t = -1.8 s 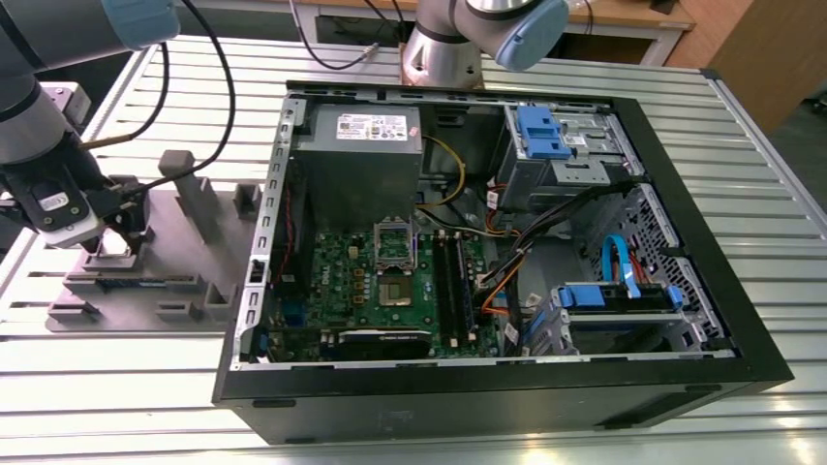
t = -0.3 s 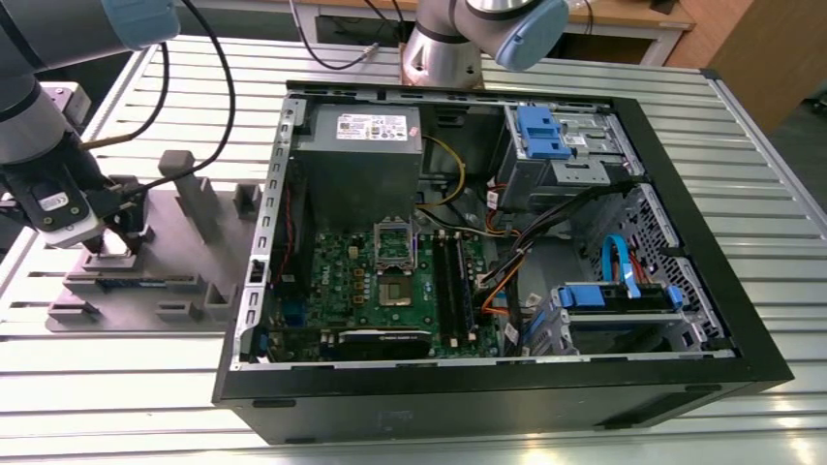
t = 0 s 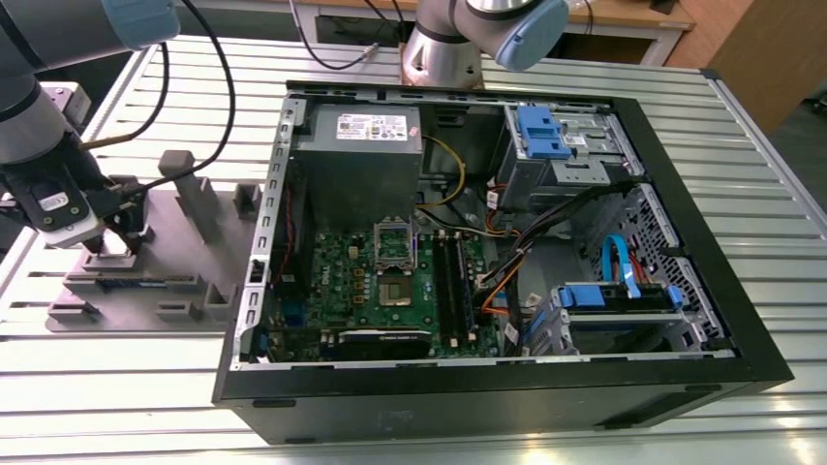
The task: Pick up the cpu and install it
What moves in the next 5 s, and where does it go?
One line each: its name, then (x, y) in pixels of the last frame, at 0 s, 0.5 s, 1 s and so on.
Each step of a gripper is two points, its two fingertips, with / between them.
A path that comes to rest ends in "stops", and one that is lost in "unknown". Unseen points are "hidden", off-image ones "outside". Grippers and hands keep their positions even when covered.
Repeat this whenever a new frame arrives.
square silver CPU chip: (114, 244) (114, 244) (113, 244) (111, 243) (108, 238) (103, 232) (97, 225) (90, 218) (83, 210) (76, 202) (68, 192)
gripper: (140, 255)/(107, 258) (139, 255)/(106, 257) (139, 255)/(106, 257) (138, 254)/(105, 256) (135, 250)/(102, 252) (131, 245)/(97, 246) (124, 237)/(90, 239) (118, 230)/(82, 231) (112, 222)/(76, 224) (105, 214)/(68, 216) (98, 206)/(59, 207)

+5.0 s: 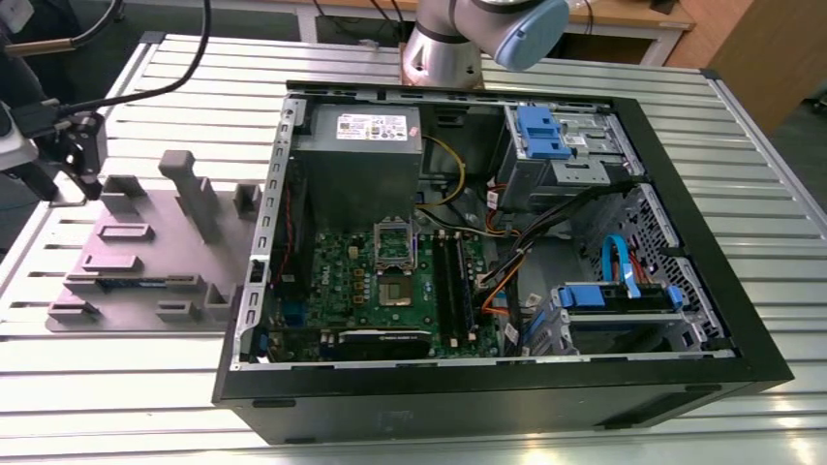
square silver CPU chip: (68, 192) (66, 190) (65, 189) (65, 189) (61, 185) (53, 175) (42, 162) (32, 150) (21, 138) (13, 128) (13, 128)
gripper: (98, 206)/(59, 207) (96, 202)/(56, 204) (96, 202)/(56, 204) (95, 202)/(56, 204) (93, 200)/(54, 202) (85, 190)/(44, 191) (73, 176)/(31, 177) (64, 165)/(20, 166) (53, 151)/(7, 152) (46, 143)/outside (46, 143)/outside

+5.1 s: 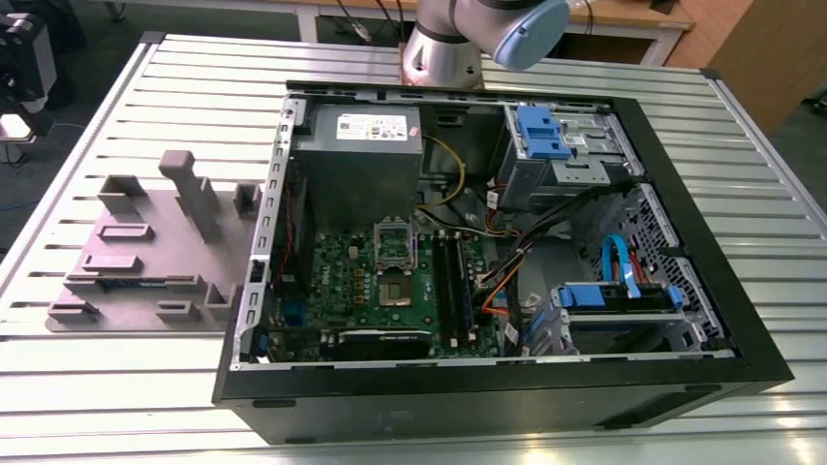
square silver CPU chip: (13, 128) (14, 128) (15, 128) (17, 128) (19, 128) (23, 128) (26, 128) (29, 128) (32, 128) (35, 128) (39, 128)
gripper: (46, 143)/outside (47, 143)/(0, 144) (49, 143)/(2, 144) (50, 143)/(3, 144) (52, 143)/(5, 144) (55, 143)/(9, 144) (59, 143)/(13, 144) (62, 143)/(15, 144) (64, 143)/(18, 144) (68, 143)/(21, 144) (72, 143)/(26, 144)

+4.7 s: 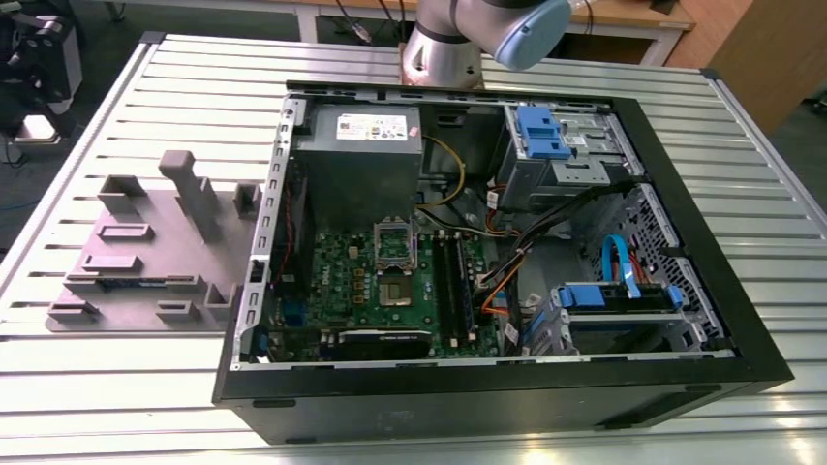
square silver CPU chip: (36, 128) (40, 128) (45, 129) (49, 129) (53, 129) (56, 129) (60, 129) (64, 129) (69, 130) (74, 130) (79, 130)
gripper: (69, 143)/(23, 144) (73, 143)/(27, 144) (77, 143)/(31, 144) (81, 144)/(35, 144) (84, 144)/(38, 145) (88, 144)/(42, 145) (92, 144)/(46, 145) (96, 144)/(50, 145) (100, 144)/(54, 145) (104, 144)/(59, 145) (110, 144)/(65, 145)

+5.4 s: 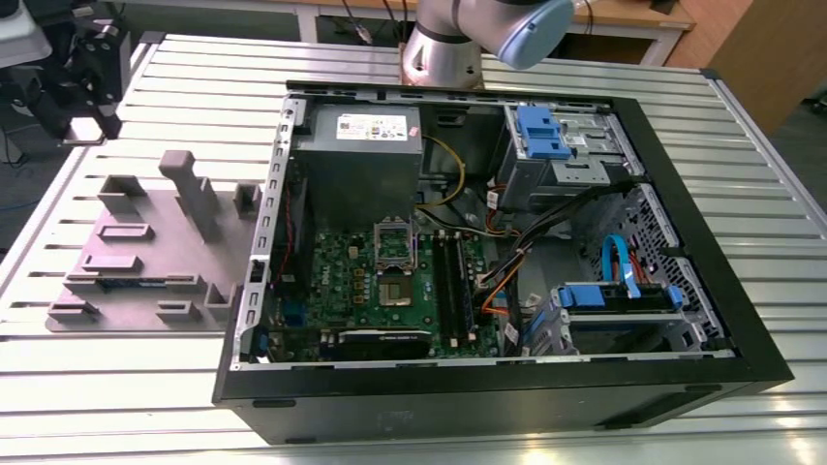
square silver CPU chip: (84, 130) (90, 130) (96, 131) (101, 132) (106, 132) (113, 132) (120, 132) (128, 132) (136, 133) (144, 133) (154, 133)
gripper: (115, 144)/(69, 145) (121, 144)/(75, 145) (126, 144)/(81, 145) (131, 144)/(86, 145) (137, 144)/(92, 145) (143, 145)/(98, 145) (150, 145)/(105, 146) (159, 145)/(114, 146) (167, 145)/(123, 146) (175, 145)/(131, 146) (183, 145)/(139, 146)

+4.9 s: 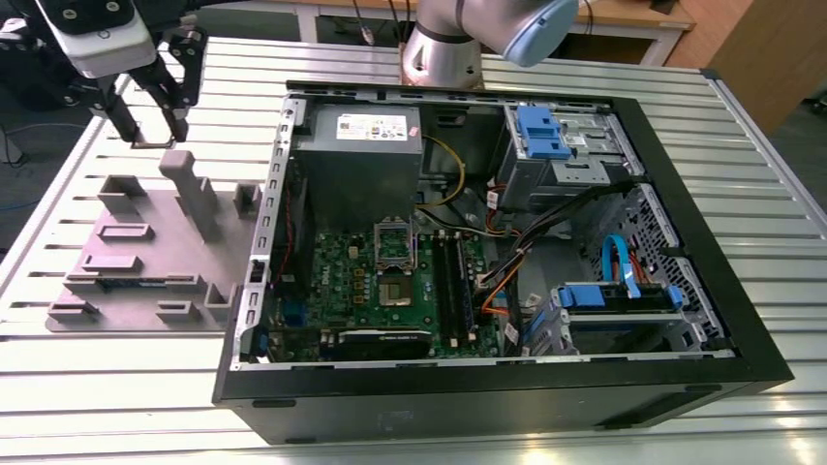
square silver CPU chip: (152, 133) (160, 134) (168, 134) (176, 134) (185, 136) (191, 136) (198, 136) (206, 136) (213, 136) (220, 137) (225, 137)
gripper: (181, 145)/(137, 146) (189, 146)/(145, 147) (197, 146)/(153, 147) (205, 146)/(161, 147) (212, 146)/(169, 147) (219, 146)/(176, 147) (226, 147)/(183, 147) (233, 147)/(190, 148) (240, 147)/(197, 148) (246, 147)/(204, 148) (253, 147)/(210, 148)

